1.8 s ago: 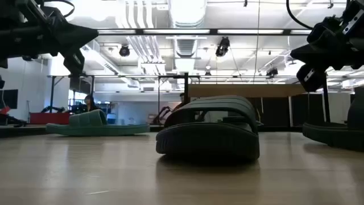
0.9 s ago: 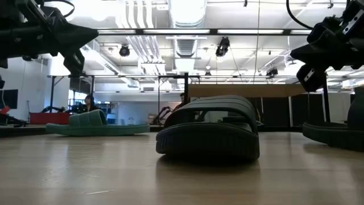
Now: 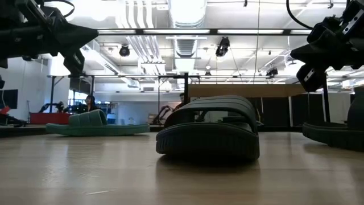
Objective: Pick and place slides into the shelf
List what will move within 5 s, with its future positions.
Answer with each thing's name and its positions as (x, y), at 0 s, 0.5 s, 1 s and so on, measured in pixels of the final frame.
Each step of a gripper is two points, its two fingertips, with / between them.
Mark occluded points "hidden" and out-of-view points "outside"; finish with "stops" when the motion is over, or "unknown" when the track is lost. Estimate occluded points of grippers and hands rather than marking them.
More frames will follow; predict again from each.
black slide sandal: (349, 128) (349, 128) (349, 128) (349, 128) (349, 128) (349, 128) (349, 128) (349, 128) (349, 128) (352, 124) (327, 102)
robot's left gripper: (98, 37)/(98, 37) (98, 37)/(98, 37) (98, 37)/(98, 37) (95, 20)/(95, 20) (95, 17)/(95, 17) (97, 22)/(97, 22) (100, 28)/(100, 28) stops
robot's right gripper: (291, 55)/(291, 55) (283, 58)/(283, 58) outside outside (257, 21)/(257, 21) (311, 53)/(311, 55) outside outside outside outside outside

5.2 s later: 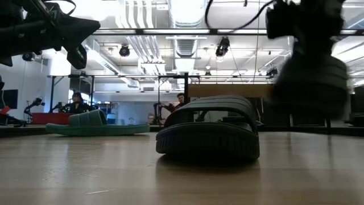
black slide sandal: (310, 88) (288, 55) (270, 57) (246, 66) (246, 74) (247, 78) (249, 79) (249, 79) (249, 79) (249, 78) (250, 72)
wooden shelf with black frame: (257, 96) (257, 96) (257, 96) (259, 96) (263, 96) stops
robot's left gripper: (100, 28)/(100, 28) (100, 29)/(100, 29) (102, 32)/(102, 32) (102, 32)/(102, 32) (102, 33)/(102, 33) (102, 33)/(102, 33) (103, 37)/(103, 37) stops
robot's right gripper: (302, 68)/(302, 68) (272, 36)/(272, 37) (259, 54)/(259, 55) (233, 66)/(233, 67) (232, 69)/(234, 72) (233, 57)/(239, 65) (238, 60)/(246, 68) (245, 61)/(251, 61) (251, 68)/(247, 63) (240, 78)/(236, 72) (245, 67)/(245, 67)

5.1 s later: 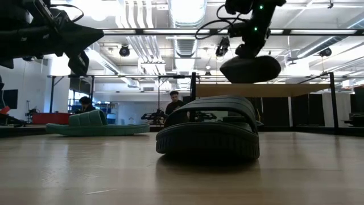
black slide sandal: (250, 70) (245, 73) (245, 74) (242, 76) stops
robot's left gripper: (103, 38)/(103, 38) (103, 38)/(103, 38) (103, 38)/(103, 38) (103, 38)/(103, 38) (103, 38)/(103, 38) (105, 43)/(105, 43) (102, 42)/(102, 42) (102, 42)/(102, 42) (107, 45)/(107, 45) (109, 61)/(109, 61) (110, 60)/(110, 60)
robot's right gripper: (247, 64)/(247, 64) (239, 75)/(239, 75) (242, 74)/(245, 71) (248, 68)/(252, 66) (250, 38)/(252, 50) (219, 30)/(222, 47) (221, 54)/(228, 76) (223, 70)/(231, 91) (199, 45)/(208, 69) (212, 78)/(220, 98) (211, 86)/(217, 111)

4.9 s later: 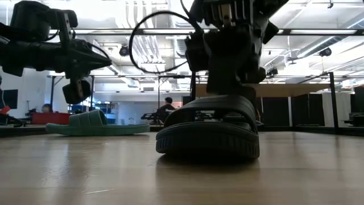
black slide sandal: (209, 130) (208, 130) (201, 104) (203, 105) (208, 115) (212, 126) (211, 128) (209, 128) (210, 105) (223, 45) (241, 13)
robot's left gripper: (110, 59)/(110, 59) (110, 65)/(110, 65) (110, 67)/(110, 67) (111, 65)/(111, 65) (111, 64)/(111, 64) (111, 62)/(111, 62) (111, 62)/(111, 62) (111, 63)/(111, 63) (111, 63)/(111, 63) (111, 71)/(111, 71) (111, 80)/(111, 80)
robot's right gripper: (211, 92)/(217, 115) (219, 101)/(219, 102) (184, 78)/(184, 78) (198, 99)/(205, 106) (213, 91)/(220, 96) (215, 98)/(206, 91) (210, 112)/(200, 102) (196, 112)/(192, 107) (198, 95)/(198, 95) (217, 32)/(217, 32) (239, 7)/(239, 7)

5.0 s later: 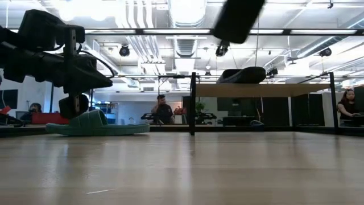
black slide sandal: (241, 13) (267, 40) (271, 64) (276, 69) (278, 71) (278, 71) (278, 71) (277, 74) stops
robot's left gripper: (111, 80)/(111, 80) (114, 64)/(114, 64) stops
robot's right gripper: (239, 7)/(239, 7) (262, 34)/(262, 33) (262, 59)/(262, 59) (264, 69)/(264, 69) (271, 68)/(270, 64) (279, 59)/(282, 58) (286, 56)/(286, 56) (285, 71)/(285, 71) (285, 69)/(285, 69) (262, 71)/(263, 71) (251, 74)/(251, 74)

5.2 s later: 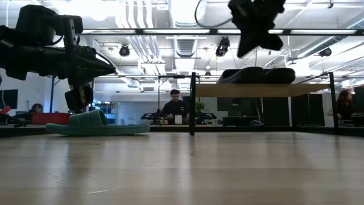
robot's left gripper: (114, 66)/(114, 66) (115, 66)/(115, 66) (115, 66)/(115, 66) (115, 67)/(115, 67) (115, 67)/(115, 67) (115, 67)/(115, 67) outside outside outside outside outside
robot's right gripper: (238, 58)/(239, 58) (221, 71)/(221, 71) (210, 71)/(210, 71) (215, 83)/(215, 83) (222, 83)/(222, 83) (224, 81)/(224, 81) (189, 48)/(189, 48) (185, 36)/(185, 36) (197, 41)/(197, 41) (203, 44)/(203, 44) (193, 40)/(193, 41)

